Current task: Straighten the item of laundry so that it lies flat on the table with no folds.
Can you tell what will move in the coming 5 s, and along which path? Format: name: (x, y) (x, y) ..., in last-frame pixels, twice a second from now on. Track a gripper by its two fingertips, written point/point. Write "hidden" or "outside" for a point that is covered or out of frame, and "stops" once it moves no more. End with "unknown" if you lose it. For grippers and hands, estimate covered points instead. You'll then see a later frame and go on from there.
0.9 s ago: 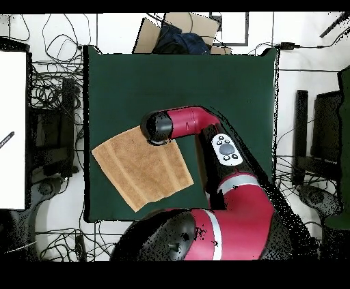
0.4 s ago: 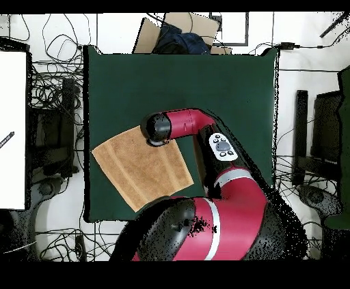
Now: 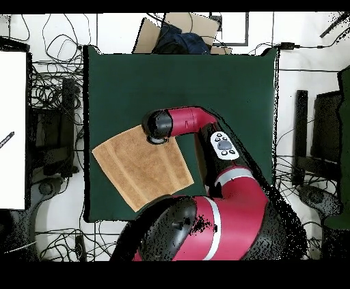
gripper: (153, 127)/(163, 128) (160, 127)/(161, 127) (161, 127)/(161, 127) (161, 127)/(161, 127) (161, 127)/(161, 127) (161, 127)/(161, 127) (161, 127)/(161, 127) (161, 127)/(161, 127) (162, 127)/(162, 127) (162, 127)/(162, 127) (167, 126)/(167, 126)

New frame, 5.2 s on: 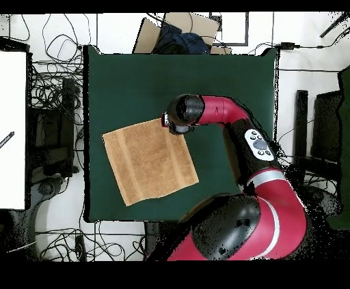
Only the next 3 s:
tan towel: (151, 158) (159, 150) (160, 149) stops
gripper: (172, 124)/(172, 124) (184, 118)/(184, 118) (187, 117)/(187, 117) (183, 117)/(193, 117) (186, 118)/(196, 118) (169, 119)/(179, 117) (149, 119)/(159, 116)

